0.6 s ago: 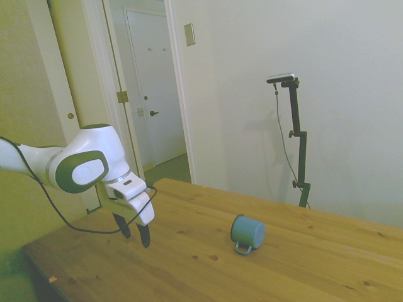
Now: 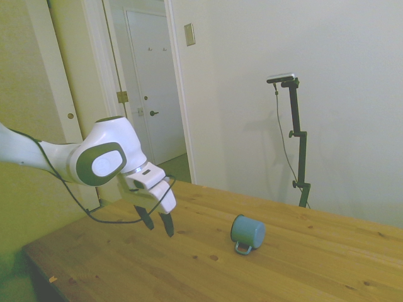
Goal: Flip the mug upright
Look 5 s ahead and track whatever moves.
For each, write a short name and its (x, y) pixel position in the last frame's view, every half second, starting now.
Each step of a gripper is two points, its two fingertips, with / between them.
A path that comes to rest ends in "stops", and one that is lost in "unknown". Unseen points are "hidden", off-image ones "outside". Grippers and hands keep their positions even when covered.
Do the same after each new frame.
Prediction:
teal enamel mug: (247, 233) (247, 233) (247, 233) (247, 233) (247, 233) (247, 233) (253, 235) (257, 237) (252, 224) (231, 208) (198, 206)
gripper: (171, 234)/(153, 227) (215, 216)/(198, 214) (235, 211)/(221, 214) (245, 219)/(235, 225) (256, 221)/(249, 228) (258, 220)/(252, 228) (257, 222)/(253, 228) (259, 228)/(257, 231) (259, 225)/(259, 225) (235, 199)/(235, 199) (204, 206)/(204, 206)

